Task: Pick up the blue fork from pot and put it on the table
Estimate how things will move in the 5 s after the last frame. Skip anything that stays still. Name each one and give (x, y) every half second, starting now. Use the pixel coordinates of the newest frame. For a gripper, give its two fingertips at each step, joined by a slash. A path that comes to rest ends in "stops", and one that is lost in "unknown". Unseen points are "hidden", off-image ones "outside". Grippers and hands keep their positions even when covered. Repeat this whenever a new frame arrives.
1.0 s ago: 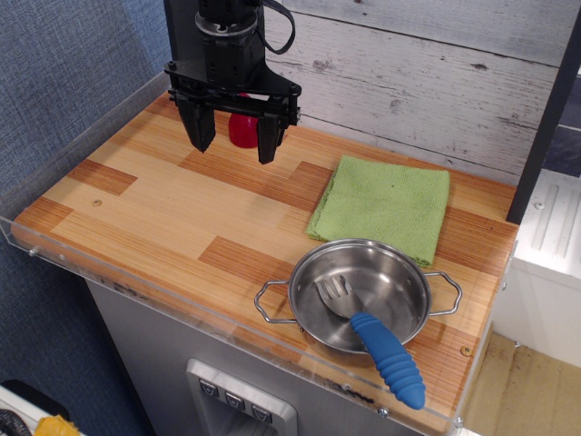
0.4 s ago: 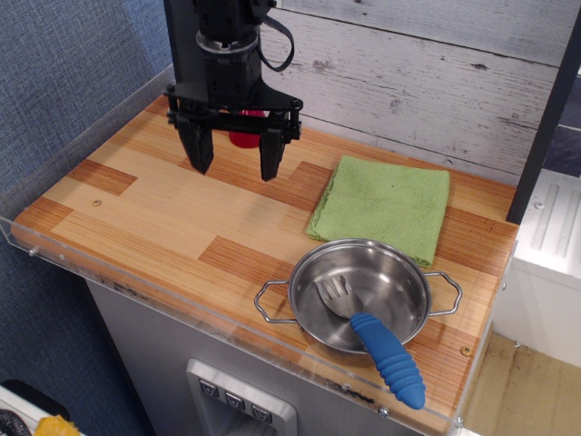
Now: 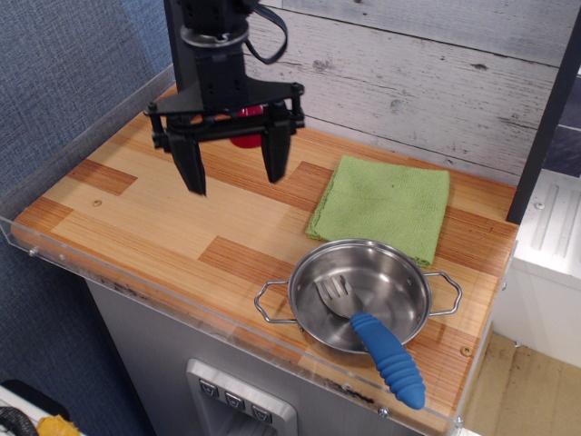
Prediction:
blue-handled fork: (374, 342) (374, 342) (374, 342) (374, 342) (375, 343) (377, 345) (381, 346) (380, 313) (318, 242) (263, 212) (229, 192)
black robot gripper: (199, 193)/(275, 182) (259, 247)/(334, 219) (307, 281)/(381, 254) (335, 311)/(411, 285) (340, 335)/(413, 310) (344, 350)/(410, 327) (358, 346)/(392, 333) (354, 314)/(392, 300) (291, 247)/(326, 228) (243, 226)/(271, 205) (216, 210)/(236, 187)

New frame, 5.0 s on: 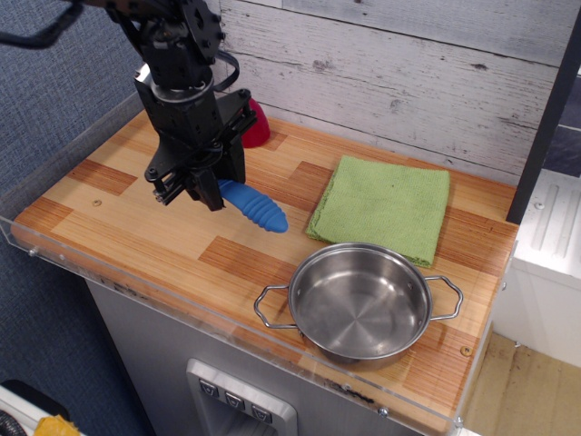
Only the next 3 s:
blue-handled fork: (229, 192) (215, 185) (203, 181) stops
black robot gripper: (216, 210)/(236, 187) (203, 202)/(220, 181) (190, 194)/(206, 173) (189, 194)/(205, 173) (188, 196)/(206, 172) (177, 188)/(204, 153) (170, 183)/(203, 142)

